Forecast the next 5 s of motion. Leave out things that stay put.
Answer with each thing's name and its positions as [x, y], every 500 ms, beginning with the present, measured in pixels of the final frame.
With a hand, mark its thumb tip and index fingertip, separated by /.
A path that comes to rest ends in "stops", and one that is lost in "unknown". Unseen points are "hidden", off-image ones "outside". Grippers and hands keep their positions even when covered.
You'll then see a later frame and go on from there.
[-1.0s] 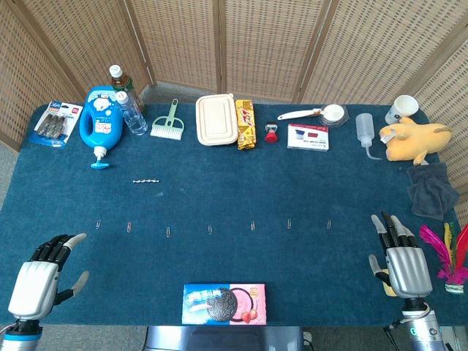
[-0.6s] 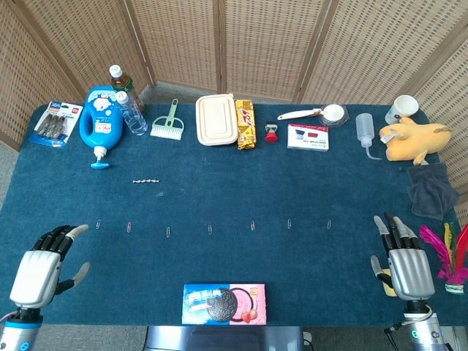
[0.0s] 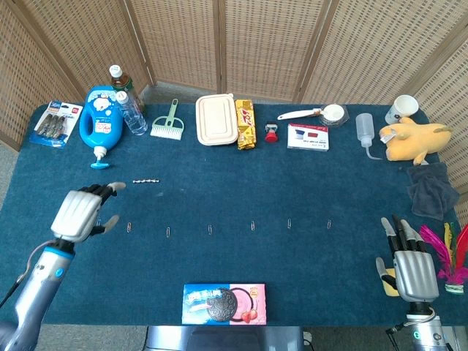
silver magnetic bead rod: [146, 181] [146, 181] [146, 181] [146, 181] [146, 181] [146, 181] [146, 181] [146, 181] [146, 181] [155, 183] [180, 199]
left robot hand: [118, 216]/[125, 185] [138, 192]/[145, 170] [143, 182]/[148, 170] [144, 181]/[148, 171] [151, 182]/[154, 174] [154, 182]/[157, 175] [156, 183]/[159, 178] [156, 183]/[159, 178] [156, 182]/[158, 178] [167, 186]/[168, 181] [192, 205]/[193, 200]
right robot hand: [378, 257]/[382, 218] [376, 254]/[380, 215] [375, 254]/[380, 214] [378, 254]/[383, 215] [379, 254]/[385, 214] [382, 255]/[389, 216] [385, 256]/[393, 216] [387, 256]/[395, 216] [386, 255]/[394, 216] [377, 252]/[383, 213] [377, 252]/[383, 213]

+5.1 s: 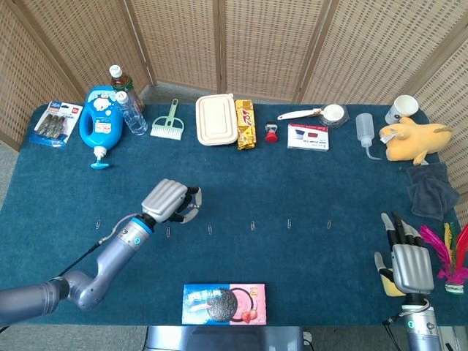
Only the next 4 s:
silver magnetic bead rod: [186, 203] [208, 222] [210, 226] [208, 221] [200, 201] [210, 183] [244, 190] [260, 204] [260, 204]
metal paper clip: [210, 230] [210, 230] [210, 230] hidden hidden hidden hidden hidden [251, 202]
left robot hand: [197, 209]/[199, 204] [219, 227]/[221, 222] [221, 232]/[223, 227] [219, 227]/[221, 222] [211, 207]/[212, 202] [221, 189]/[222, 184] [251, 192]/[260, 171] [242, 200]/[258, 155] [210, 200]/[219, 153]
right robot hand: [377, 252]/[383, 214] [380, 254]/[386, 215] [383, 256]/[390, 216] [383, 257]/[391, 218] [383, 257]/[391, 218] [383, 257]/[392, 218] [387, 258]/[396, 219] [386, 257]/[395, 218] [381, 254]/[388, 215]

